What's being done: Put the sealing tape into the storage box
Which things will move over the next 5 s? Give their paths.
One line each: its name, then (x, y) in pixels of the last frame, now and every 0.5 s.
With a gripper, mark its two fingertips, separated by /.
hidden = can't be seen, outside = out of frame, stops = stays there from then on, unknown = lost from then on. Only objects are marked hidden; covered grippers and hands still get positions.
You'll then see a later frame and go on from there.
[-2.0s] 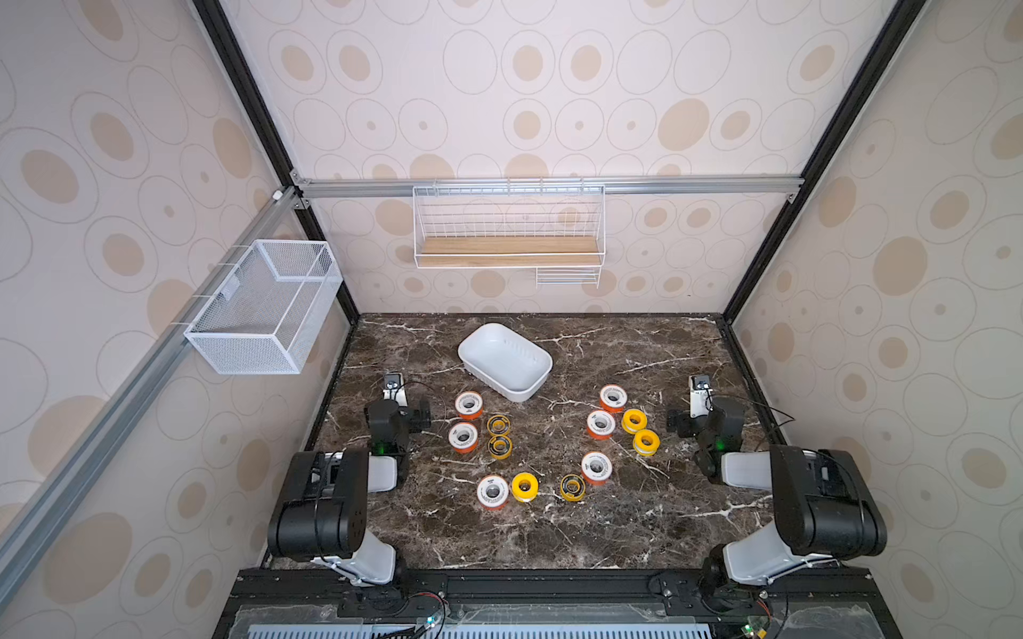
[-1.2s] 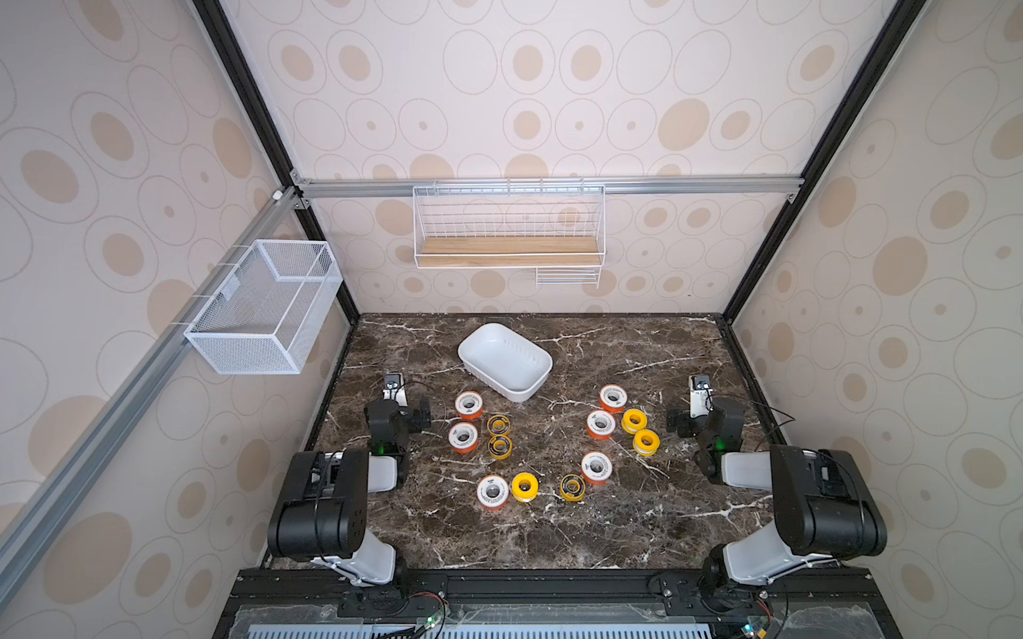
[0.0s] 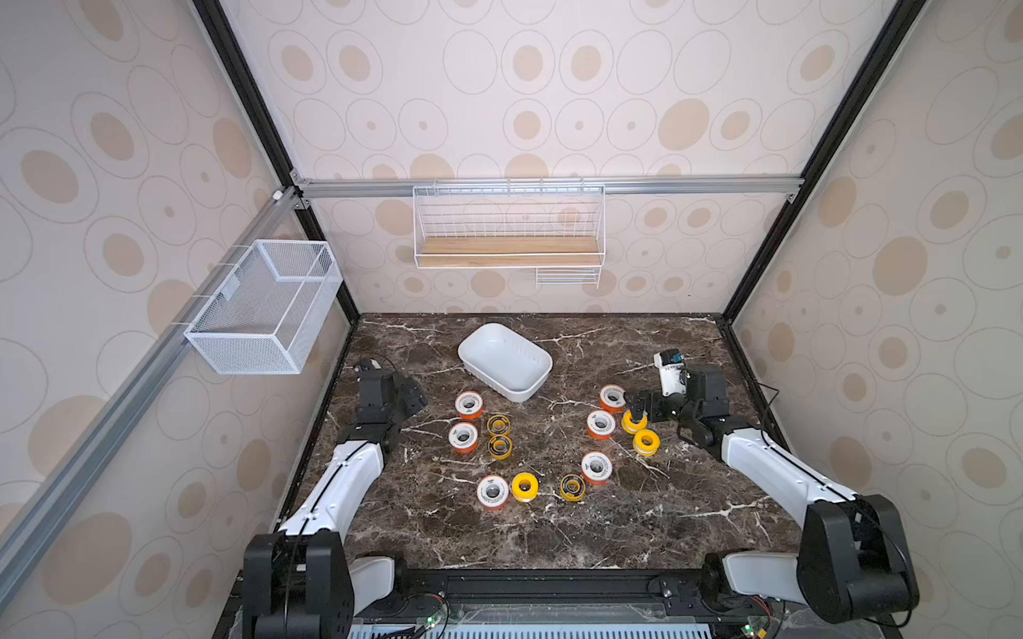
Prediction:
white storage box: (505, 361) (505, 361) (505, 361) (517, 368) (528, 375) (537, 386) (540, 399) stops
robot's left gripper: (394, 404)/(420, 385) (457, 387)/(473, 378) (475, 383)/(488, 376) (481, 378)/(493, 372) (498, 376)/(503, 374) (511, 385)/(514, 385) (509, 404)/(514, 404) (492, 396)/(510, 393) (454, 407)/(479, 405) stops
robot's right gripper: (624, 394)/(657, 393) (601, 413)/(631, 409) (602, 413)/(632, 409) (601, 416)/(631, 412) (601, 417)/(631, 413) (602, 417)/(632, 414) (603, 417)/(634, 413) (604, 413)/(632, 409) (604, 403)/(623, 400) (600, 402)/(619, 400) (597, 401)/(614, 398)

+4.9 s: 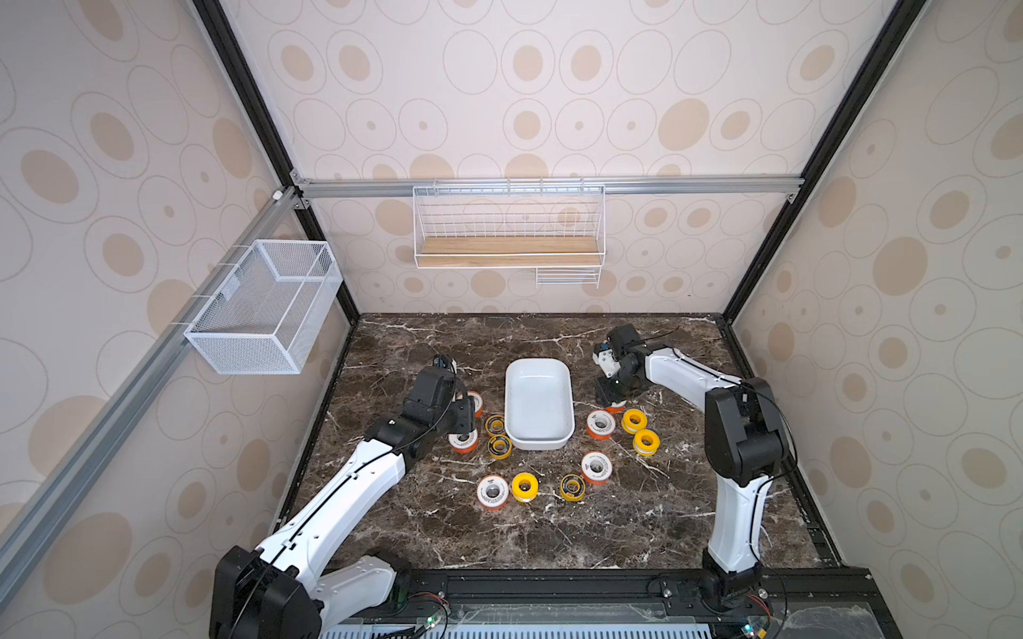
orange and white tape roll: (612, 399) (612, 399) (612, 399) (590, 383) (567, 373) (542, 384) (528, 390) (526, 391) (526, 391) (537, 388) (546, 386)
robot's right gripper: (597, 401)/(614, 397) (597, 404)/(611, 401) (598, 402)/(607, 400) (586, 374)/(595, 373) (556, 376)/(563, 374) (544, 383)/(552, 380) (542, 385)/(551, 380) (527, 388)/(532, 386) (525, 389)/(529, 388) (535, 387)/(539, 385) (544, 385)/(550, 383)

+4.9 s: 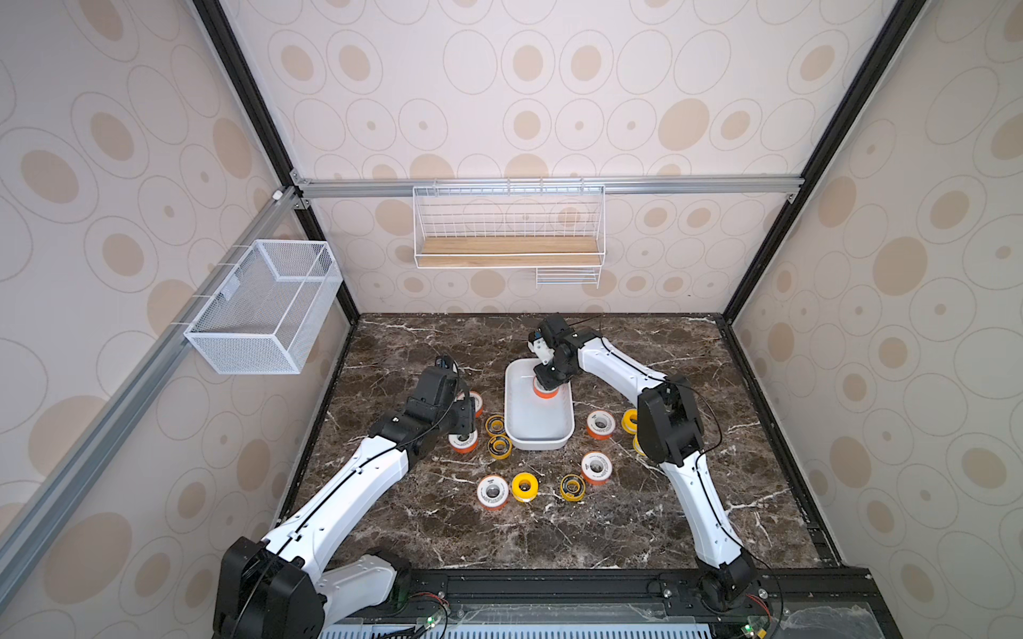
orange and white tape roll: (464, 438) (464, 438) (464, 438) (464, 438) (464, 438) (464, 438) (463, 436) (464, 418) (494, 402) (519, 404) (532, 408)
robot's left gripper: (448, 410)/(475, 408) (448, 410)/(475, 408) (431, 427)/(460, 422) (432, 438)/(457, 432) (443, 440)/(462, 436) (447, 438)/(462, 435) (450, 436)/(459, 434) (449, 418)/(457, 416) (484, 397)/(493, 396) (510, 405)/(518, 405) (523, 408)/(531, 408)
robot's right gripper: (543, 385)/(549, 383) (543, 387)/(553, 384) (564, 369)/(576, 366) (589, 394)/(600, 391) (590, 394)/(601, 393) (589, 395)/(601, 393) (584, 402)/(596, 401) (575, 397)/(586, 397) (569, 393)/(578, 394) stops

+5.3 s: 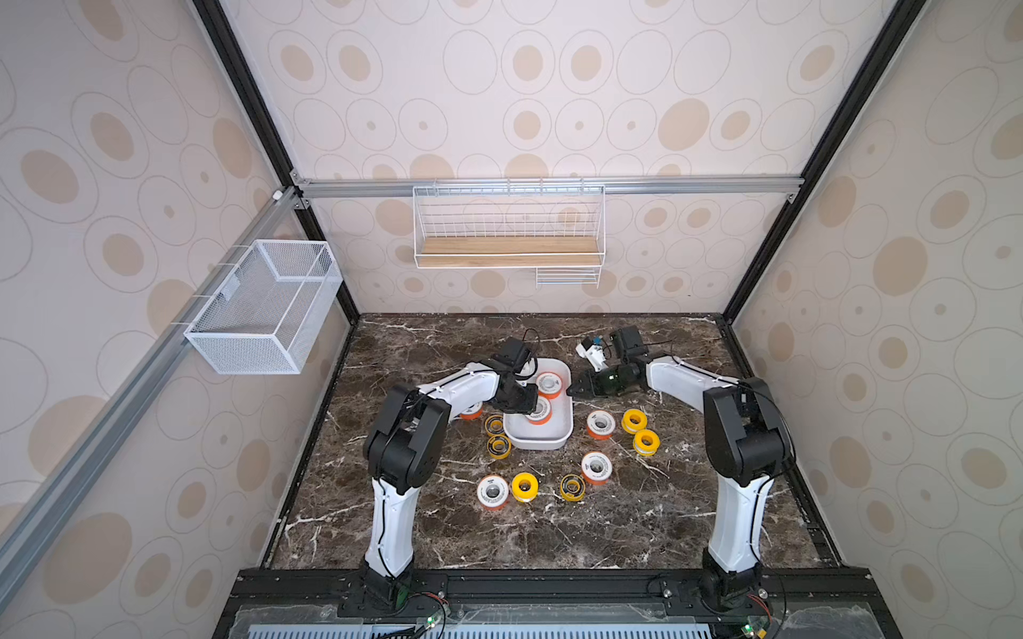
robot's left gripper: (528, 409)/(536, 409) (532, 408)/(540, 408) (534, 407)/(546, 407) (542, 405)/(553, 403) (534, 403)/(553, 401) (508, 387)/(530, 387) (454, 409)/(479, 407) (450, 414)/(475, 412) stops
robot's right gripper: (567, 393)/(573, 394) (567, 394)/(572, 395) (567, 393)/(572, 395) (568, 393)/(573, 395) (570, 392)/(577, 393) (589, 391)/(599, 390) (599, 421)/(610, 419) (591, 432)/(605, 428) stops

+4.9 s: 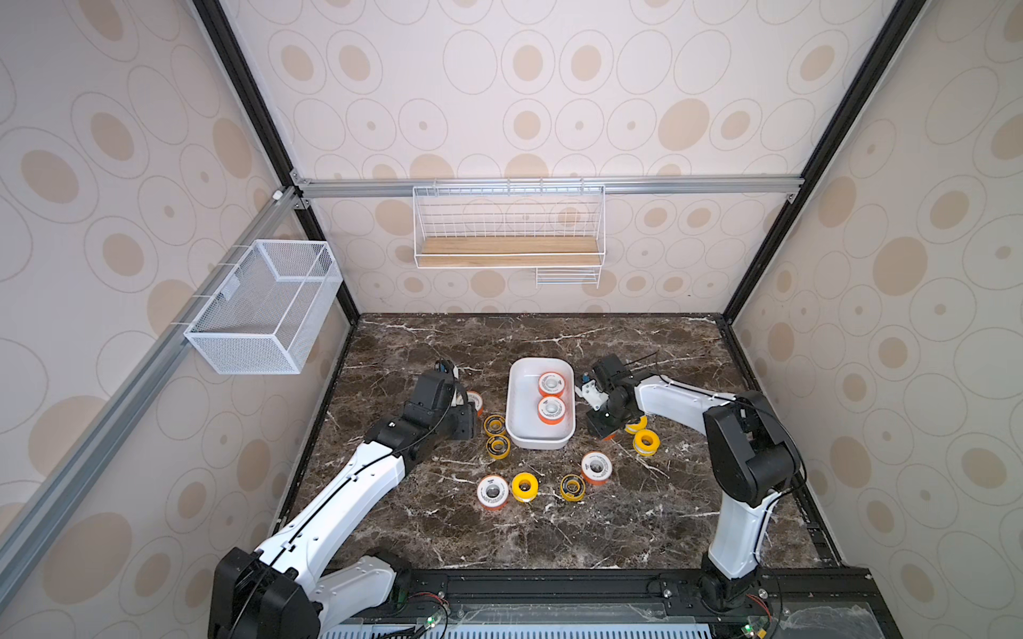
orange and white tape roll: (601, 427) (603, 422) (604, 412) (592, 406) (574, 406) (556, 416) (550, 424) stops
robot's left gripper: (450, 415)/(476, 413) (470, 424)/(493, 423) (492, 422)/(508, 421) (501, 418)/(513, 417) (511, 418)/(517, 417) (512, 421)/(519, 420) (512, 423)/(519, 422) (511, 424)/(518, 423) (511, 423)/(518, 422) stops
robot's right gripper: (590, 432)/(600, 428) (589, 427)/(597, 424) (594, 410)/(600, 410) (585, 408)/(590, 407) (565, 409)/(570, 408) (547, 422)/(552, 420) (542, 432)/(547, 429) (544, 436)/(549, 434) (548, 438)/(555, 435) (547, 438)/(558, 432) (545, 427)/(557, 421)

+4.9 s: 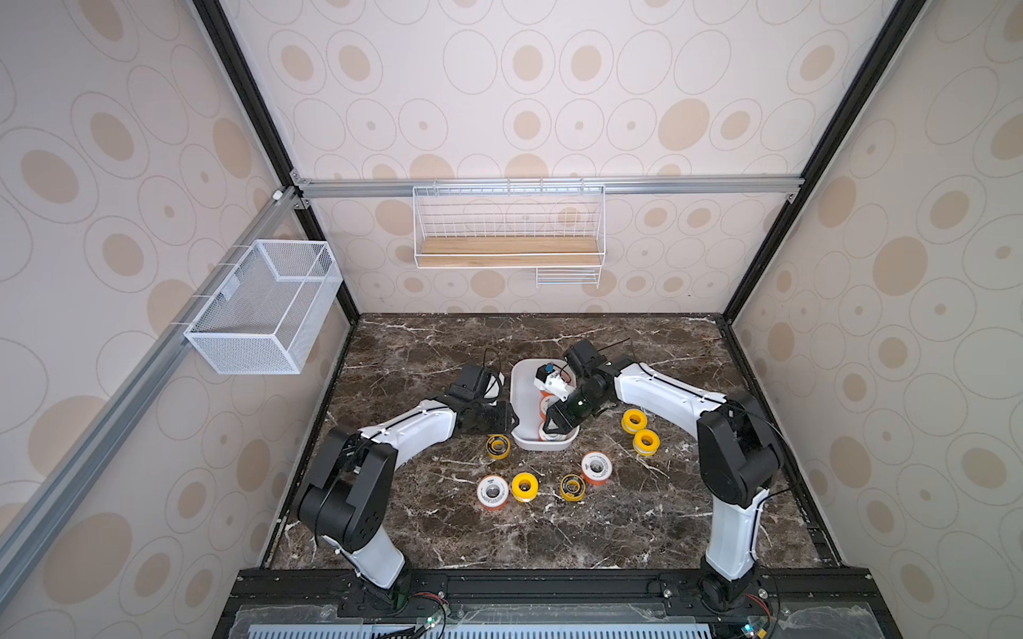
robot's left gripper: (505, 424)/(519, 422) (479, 416)/(500, 416) (471, 435)/(493, 435) (478, 462)/(506, 464) (494, 474)/(527, 486) (511, 473)/(542, 493) (515, 477)/(540, 494) (518, 477)/(539, 492) (518, 475)/(539, 489) (515, 450)/(539, 463) (516, 403)/(540, 413)
robot's right gripper: (545, 430)/(556, 425) (575, 406)/(588, 400) (604, 419)/(618, 417) (607, 425)/(620, 424) (607, 424)/(620, 424) (607, 425)/(621, 424) (608, 426)/(622, 425) (609, 426)/(623, 425) (606, 428)/(619, 428) (595, 412)/(607, 412) (582, 388)/(593, 390)

